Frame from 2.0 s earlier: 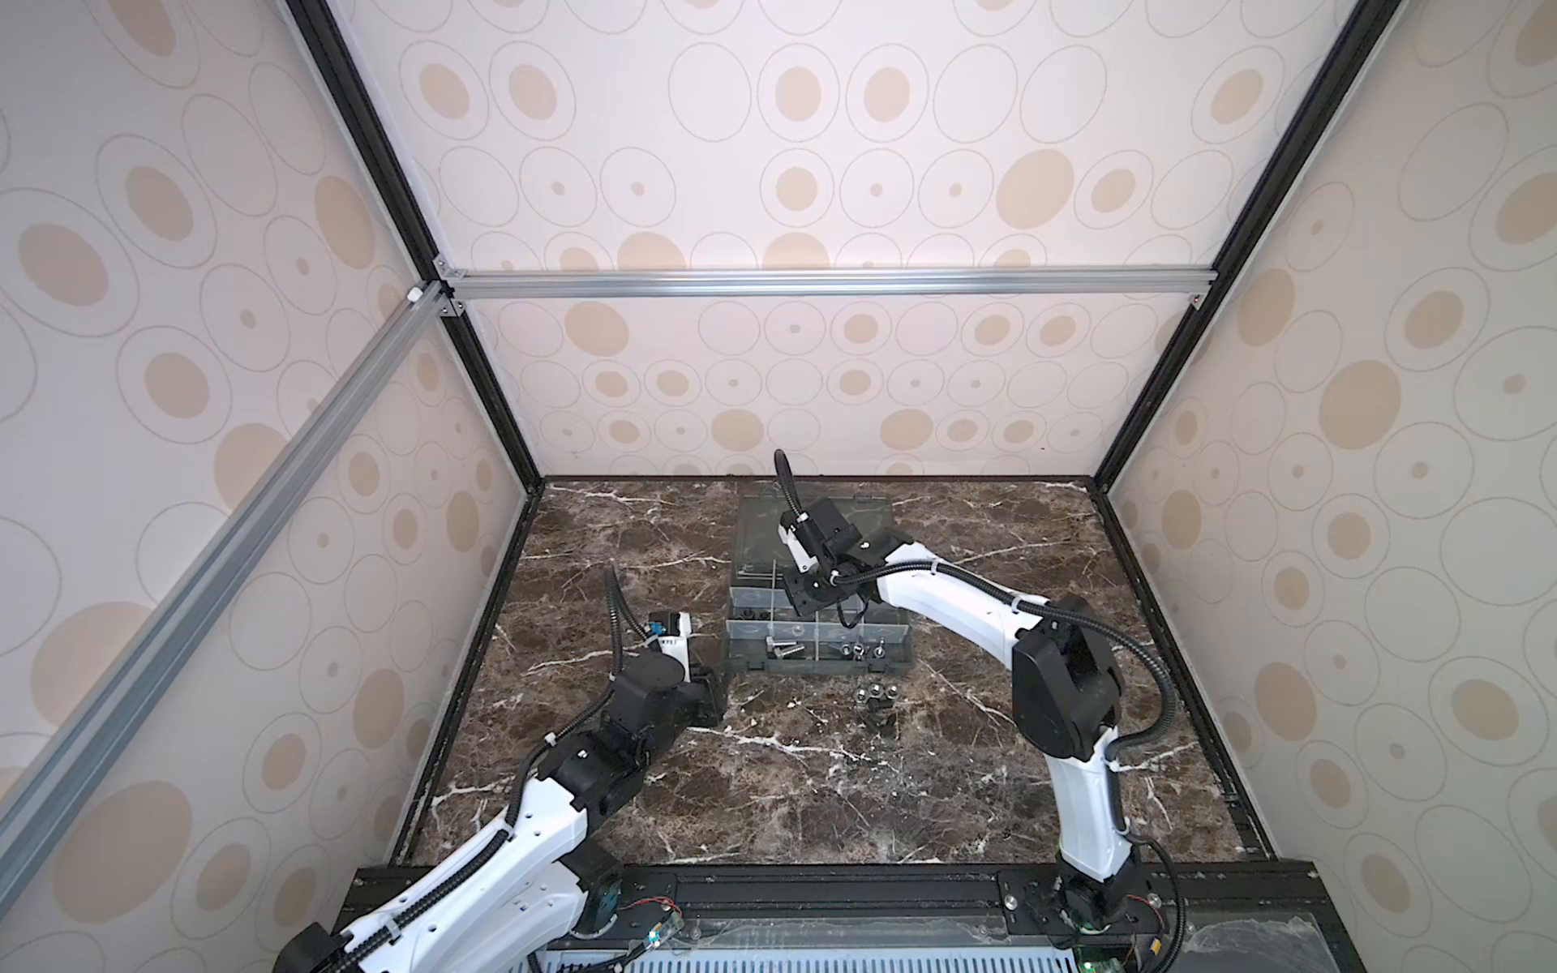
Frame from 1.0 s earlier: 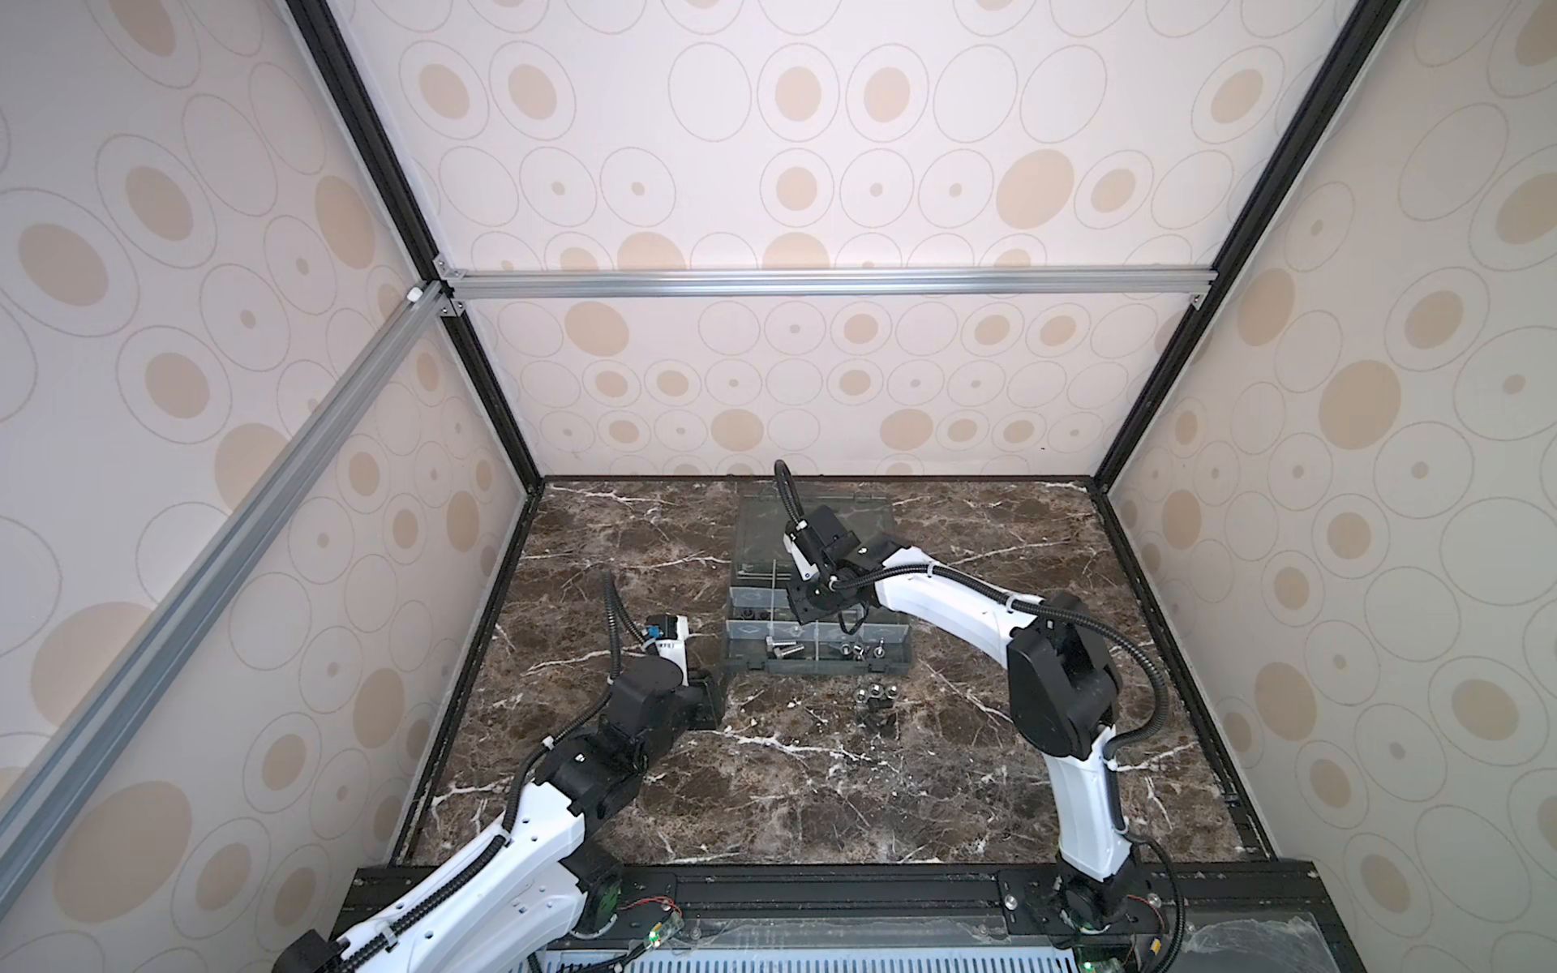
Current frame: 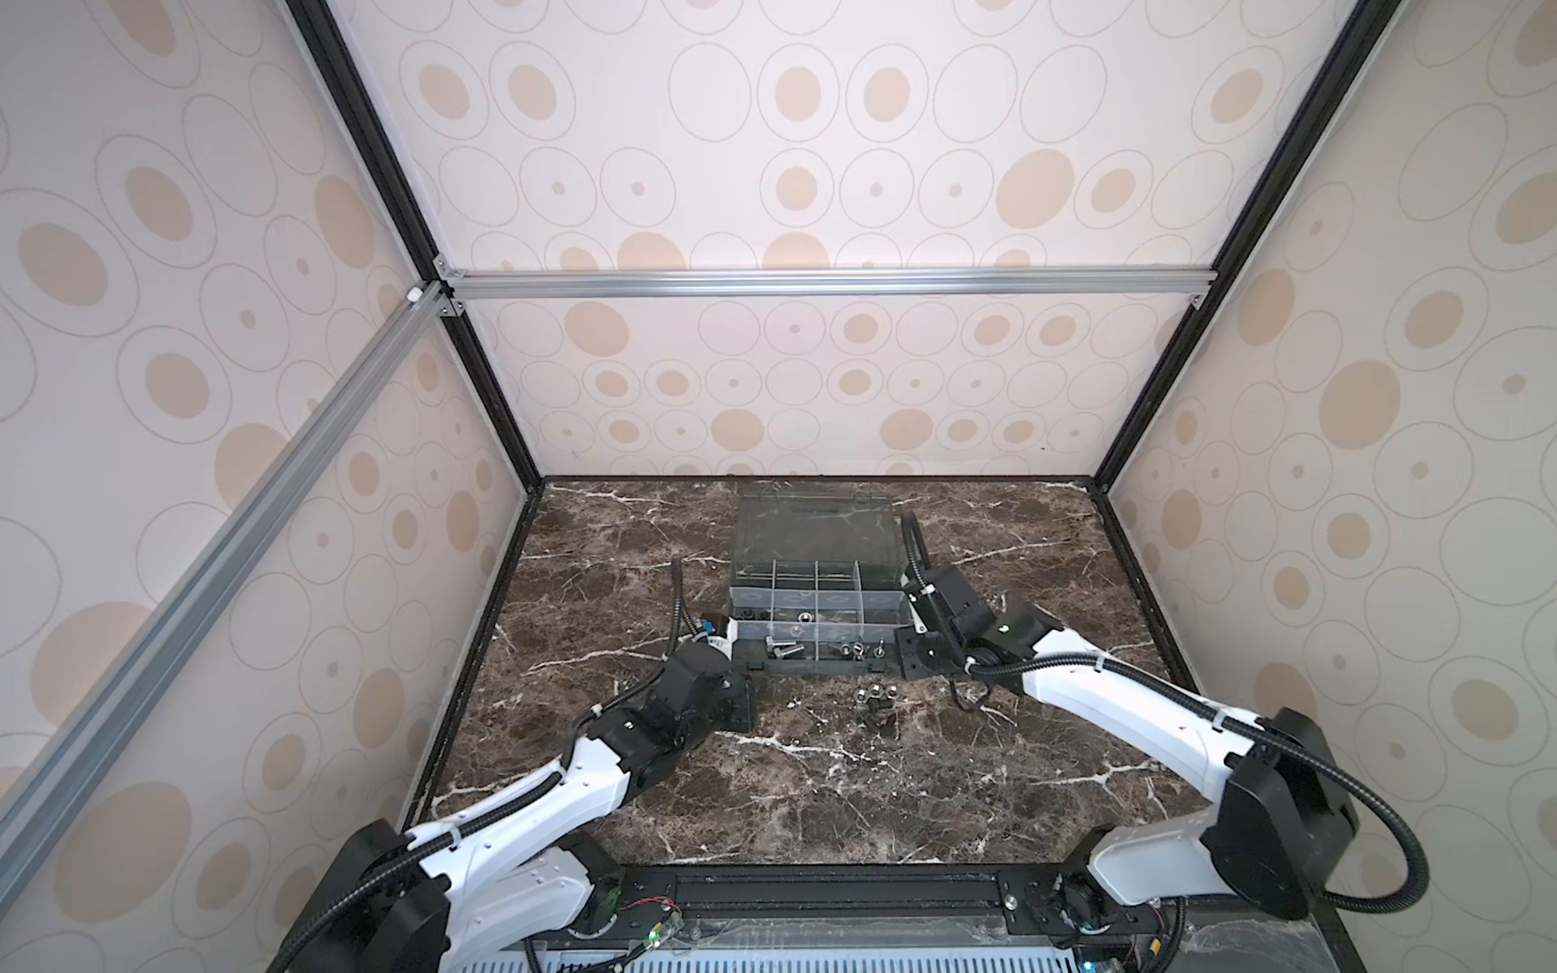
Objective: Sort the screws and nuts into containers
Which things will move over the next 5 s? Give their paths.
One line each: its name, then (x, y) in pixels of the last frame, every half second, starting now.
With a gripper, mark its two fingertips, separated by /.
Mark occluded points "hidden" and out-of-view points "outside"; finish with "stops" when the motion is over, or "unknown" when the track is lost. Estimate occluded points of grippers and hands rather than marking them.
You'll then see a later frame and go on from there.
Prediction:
left gripper: (759, 691)/(754, 722) (820, 688)/(810, 720) (855, 690)/(842, 719) (882, 690)/(868, 717) (875, 691)/(860, 718) (861, 690)/(848, 716) (860, 689)/(850, 709) (861, 691)/(856, 704) (846, 670)/(841, 682) (820, 634)/(815, 646) (800, 609)/(795, 620)
right gripper: (905, 674)/(900, 647) (942, 693)/(939, 662) (946, 697)/(943, 666) (949, 702)/(946, 670) stops

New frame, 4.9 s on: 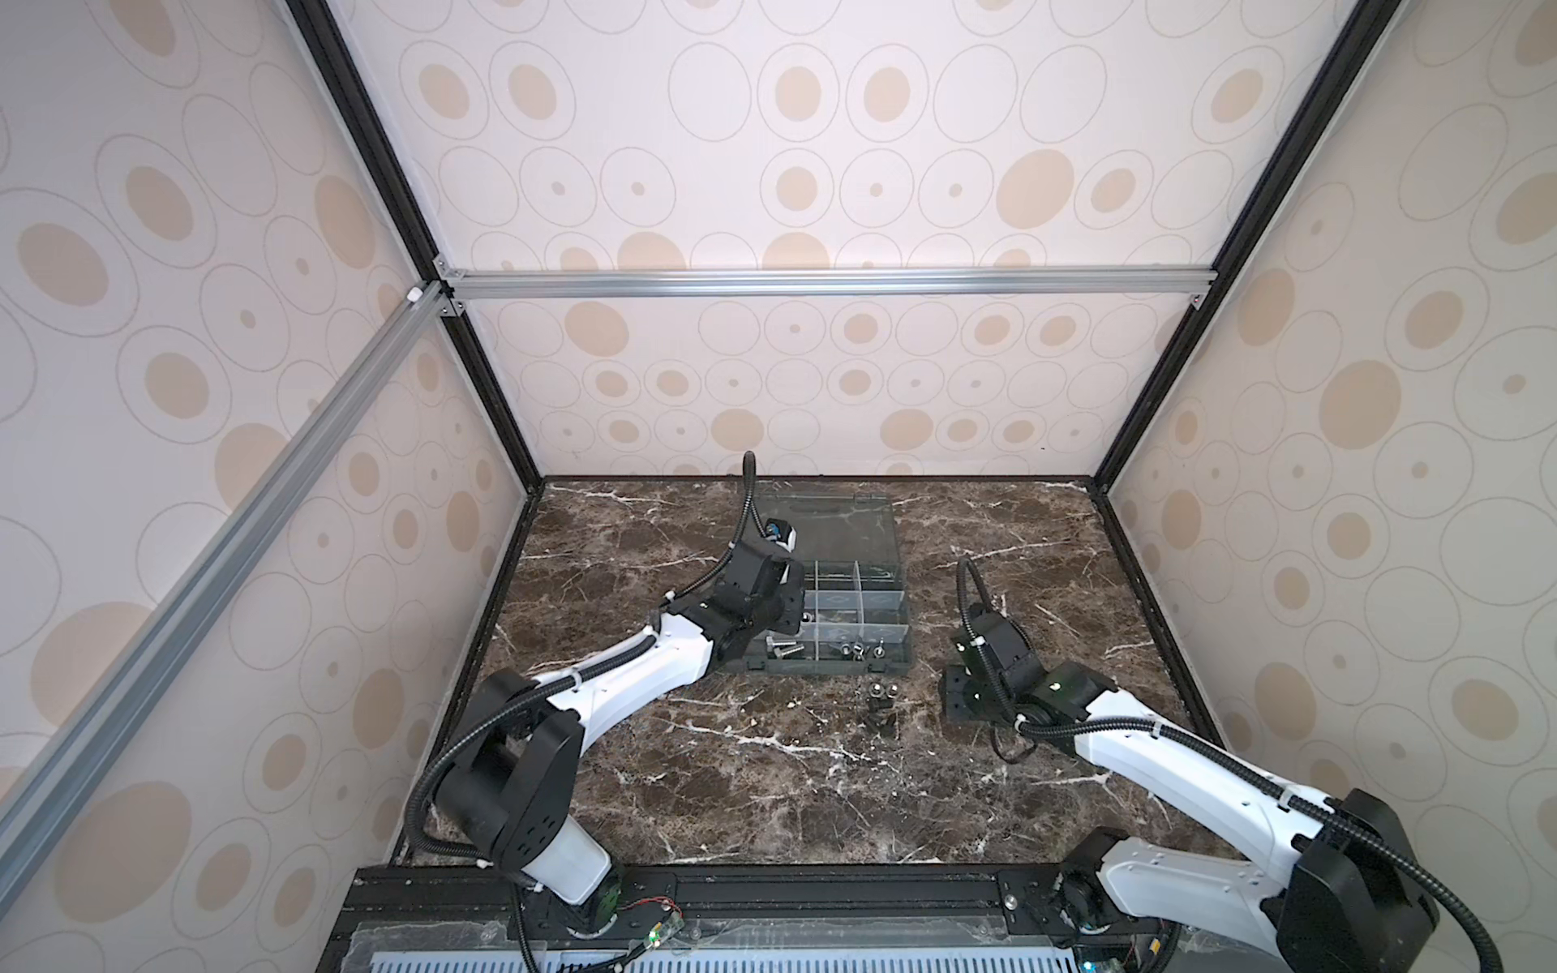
left gripper: (800, 608)/(795, 620) (800, 611)/(795, 620) (803, 606)/(795, 625) (786, 617)/(778, 642) (761, 643)/(756, 672) (740, 666)/(735, 695) (730, 678)/(725, 708) (725, 686)/(720, 718) stops
right gripper: (946, 713)/(944, 681) (944, 713)/(942, 681) (944, 713)/(942, 681) (930, 707)/(928, 675) (913, 695)/(910, 665) (881, 694)/(875, 667) (870, 700)/(861, 676) (868, 705)/(859, 684) (865, 696)/(860, 686) (841, 663)/(836, 654) (813, 628)/(809, 619)

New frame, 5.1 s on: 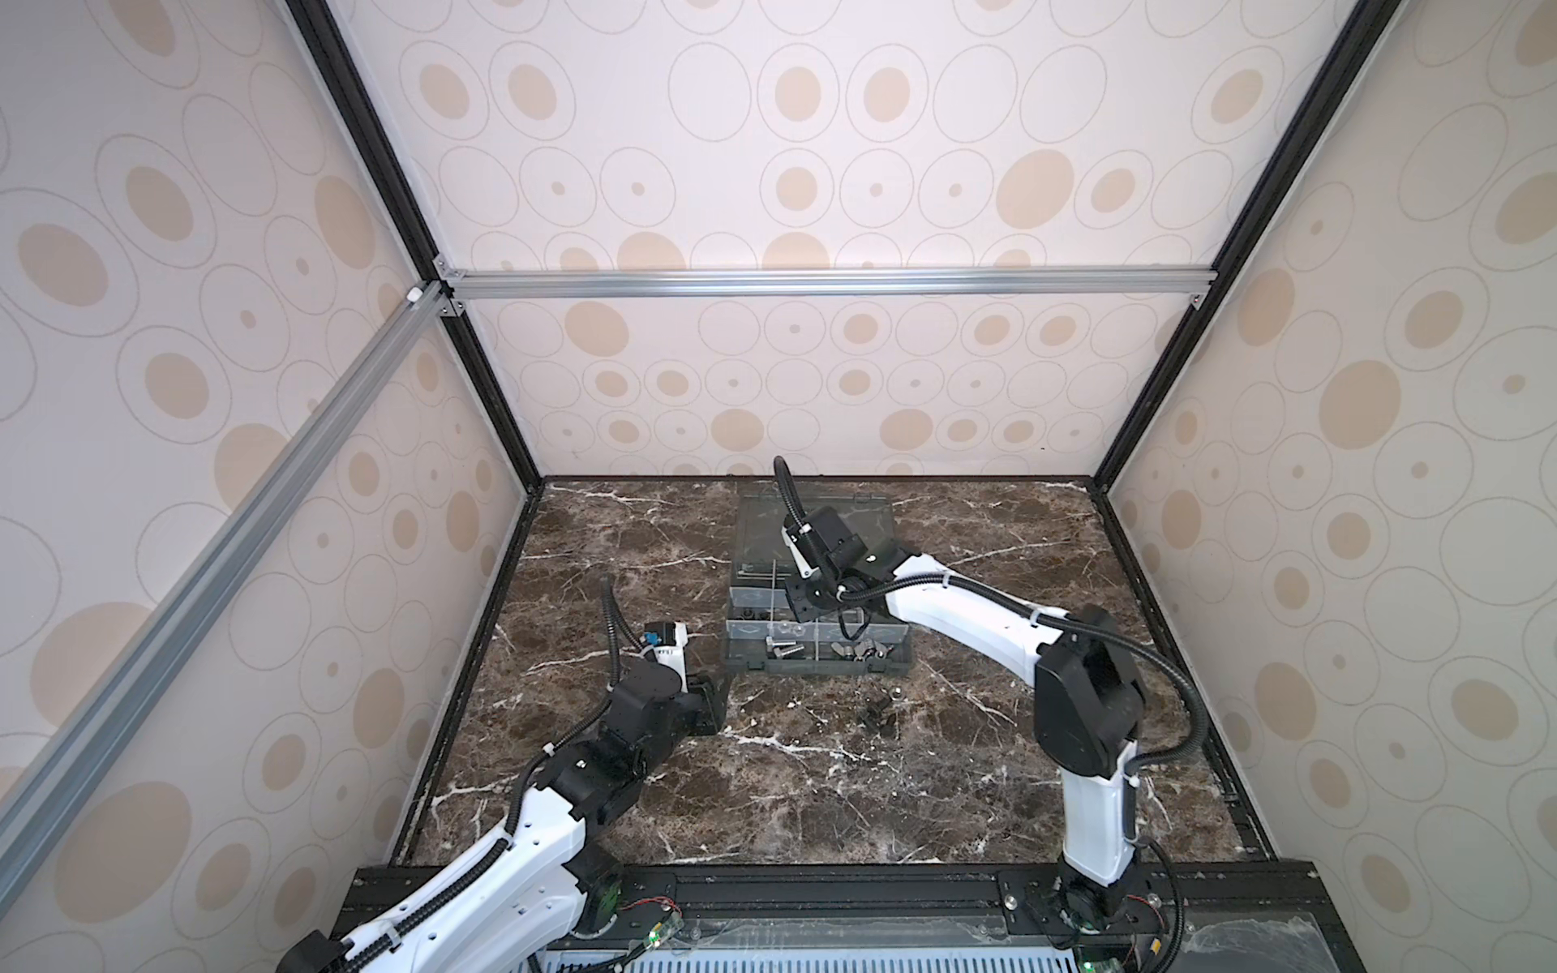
left gripper: (725, 691)/(720, 722) (724, 691)/(719, 722) (727, 692)/(722, 723) (737, 691)/(732, 723) (754, 686)/(749, 718) (861, 679)/(847, 710) (910, 693)/(890, 725) (912, 696)/(890, 725) (910, 702)/(892, 725) (906, 709)/(897, 723) (908, 690)/(901, 702)
right gripper: (800, 615)/(795, 606) (794, 615)/(787, 605) (798, 618)/(789, 604) (826, 629)/(817, 609) (885, 645)/(878, 618) (961, 684)/(958, 652) (976, 691)/(973, 657) (980, 696)/(978, 662) stops

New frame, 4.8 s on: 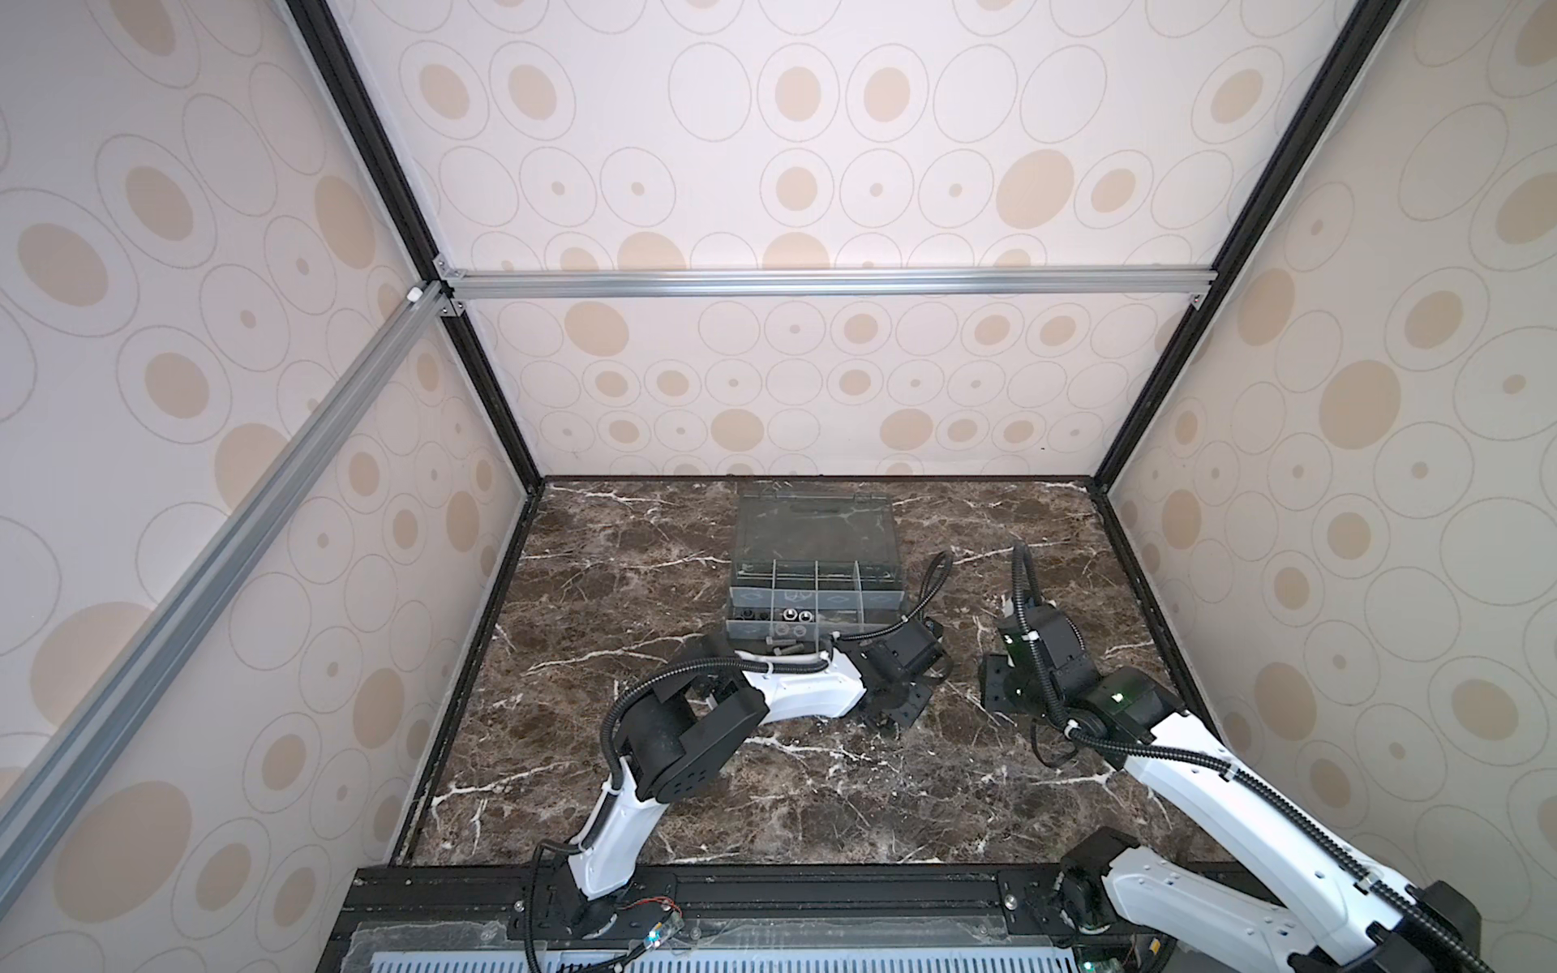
left gripper: (905, 710)/(898, 722) (912, 659)/(905, 671) (839, 618)/(832, 628) (807, 607)/(800, 616) (802, 605)/(794, 622) (769, 601)/(765, 625) (710, 613)/(709, 639) (688, 622)/(689, 650) (693, 631)/(695, 662) (700, 638)/(702, 670) (706, 643)/(707, 677)
right gripper: (985, 705)/(983, 671) (988, 705)/(985, 671) (989, 705)/(987, 671) (990, 705)/(988, 671) (990, 705)/(988, 671) (991, 702)/(989, 668) (985, 685)/(983, 651) (942, 703)/(938, 672) (894, 724)/(889, 698) (873, 724)/(871, 703) (871, 722)/(871, 706)

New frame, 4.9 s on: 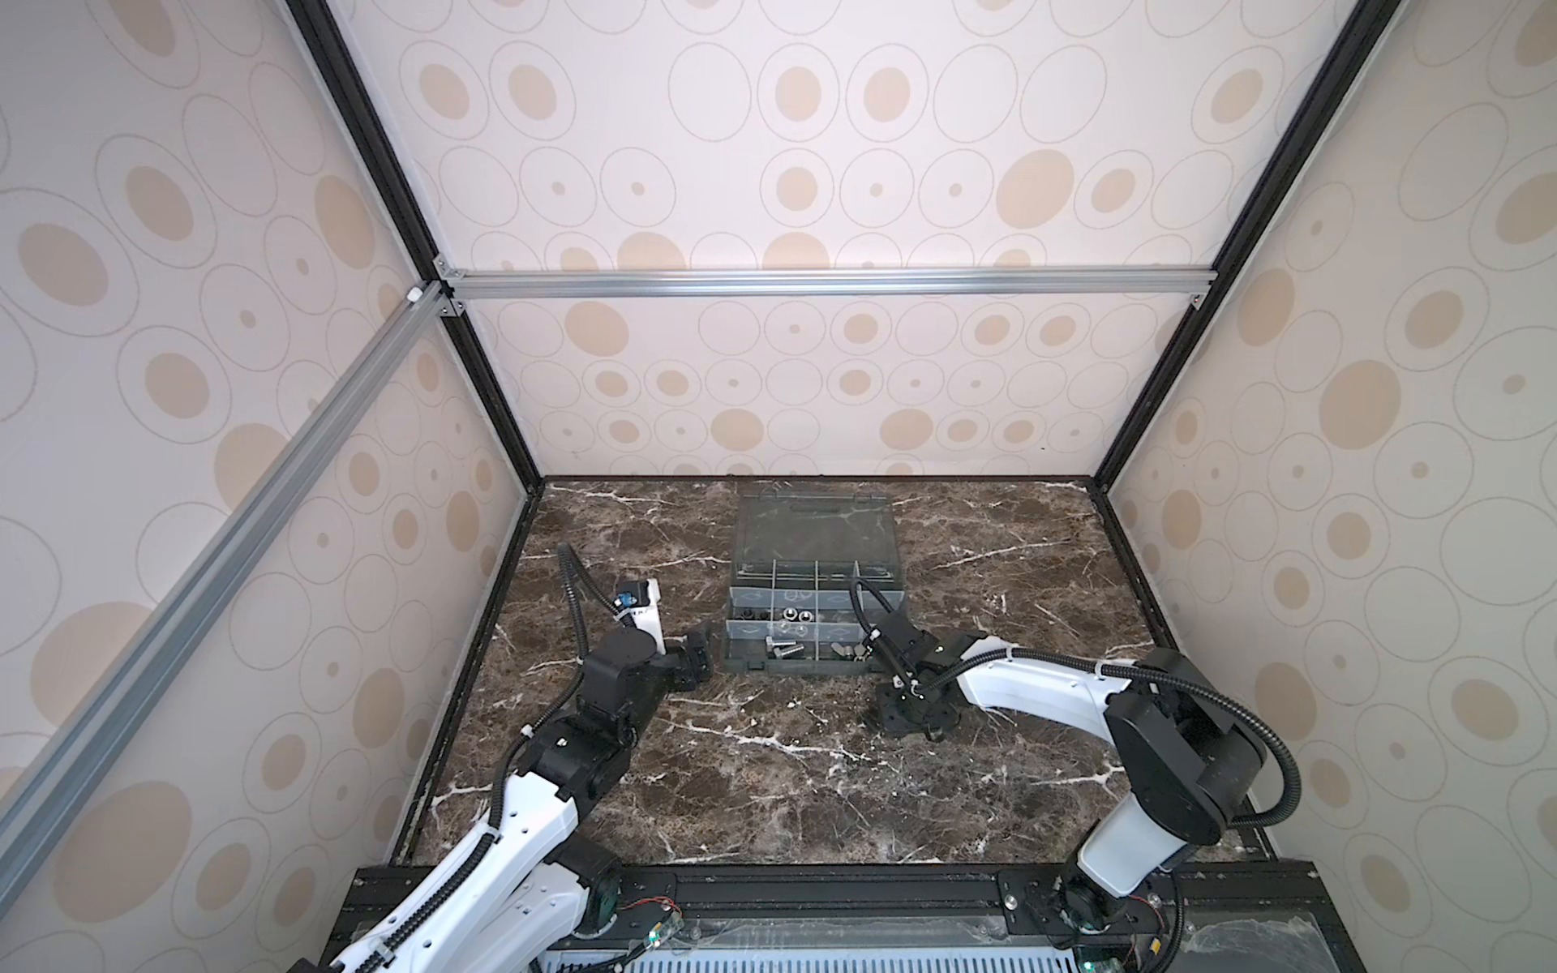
left gripper: (705, 642)/(705, 676) (709, 646)/(711, 681) (711, 648)/(713, 685) (713, 650)/(713, 687) (712, 656)/(713, 692) (710, 661)/(711, 696) (712, 663)/(712, 697) (724, 668)/(723, 701) (749, 679)/(745, 711) (819, 681)/(809, 711) (869, 684)/(862, 710)
right gripper: (871, 722)/(871, 705) (873, 721)/(873, 709) (881, 715)/(880, 705) (889, 699)/(887, 689) (879, 649)/(876, 640) (848, 613)/(844, 603) (838, 613)/(831, 600) (847, 612)/(839, 595) (873, 619)/(865, 598) (931, 655)/(926, 627) (973, 685)/(970, 653)

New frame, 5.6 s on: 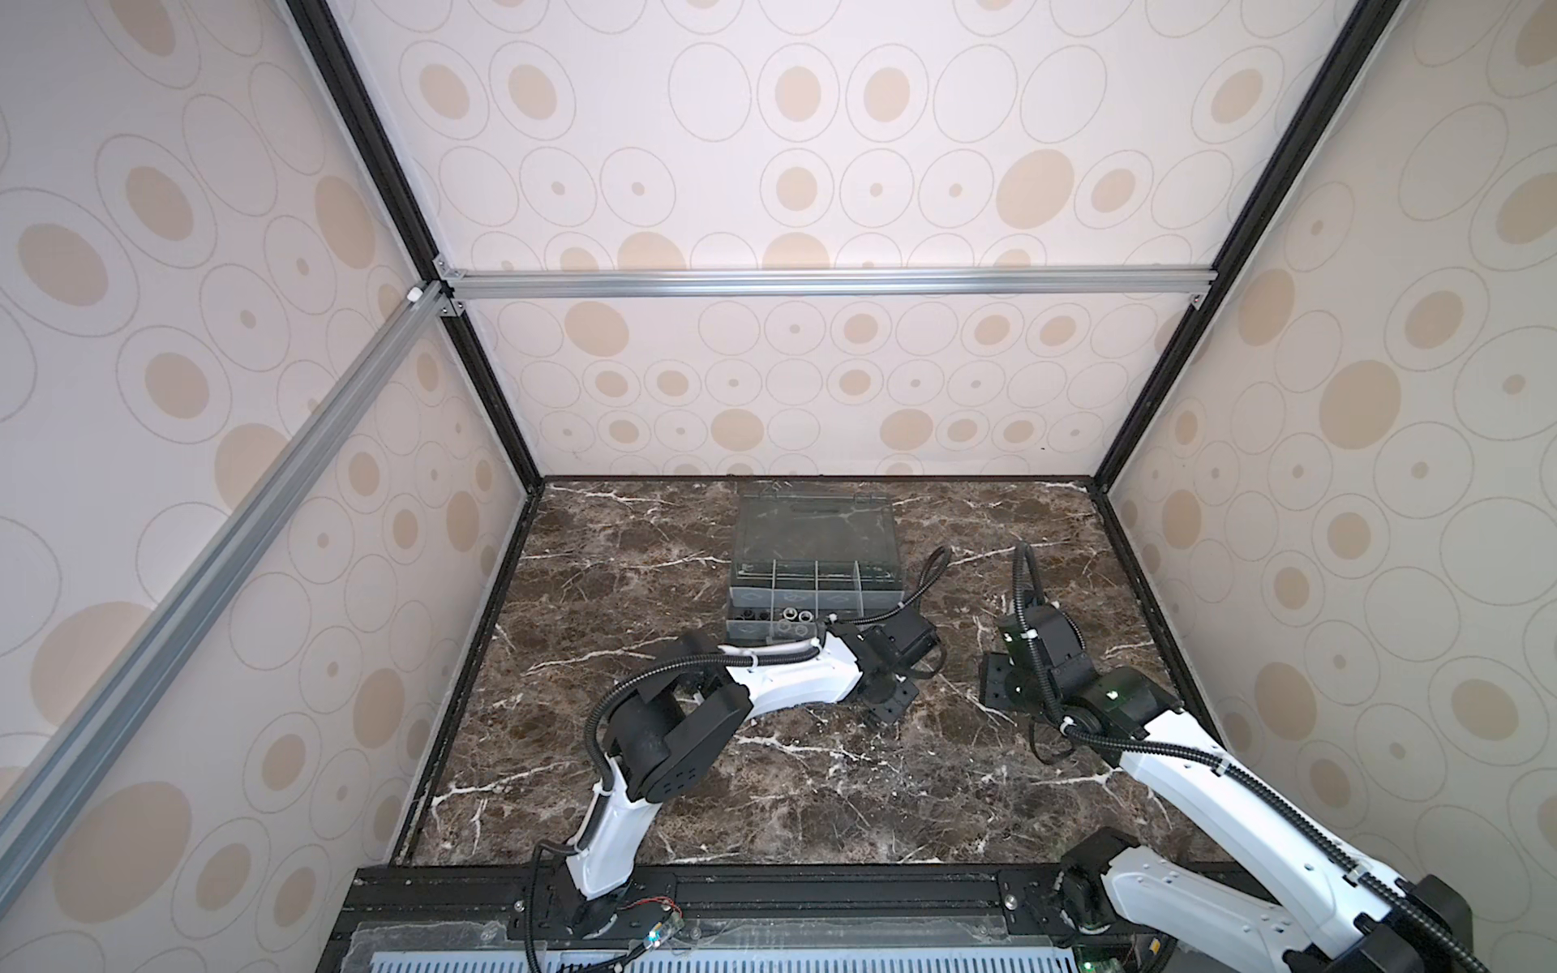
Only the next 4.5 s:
left gripper: (878, 698)/(893, 718) (874, 702)/(886, 716) (873, 705)/(884, 713) (883, 694)/(893, 701) (850, 623)/(860, 630) (836, 612)/(847, 618) (832, 609)/(847, 620) (831, 614)/(836, 629) (830, 619)/(826, 637) (827, 623)/(815, 645)
right gripper: (985, 703)/(983, 669) (985, 703)/(983, 669) (985, 703)/(983, 669) (987, 705)/(985, 671) (990, 705)/(987, 671) (989, 703)/(986, 668) (976, 703)/(973, 670) (944, 717)/(937, 687) (911, 731)/(900, 704) (878, 742)/(865, 718)

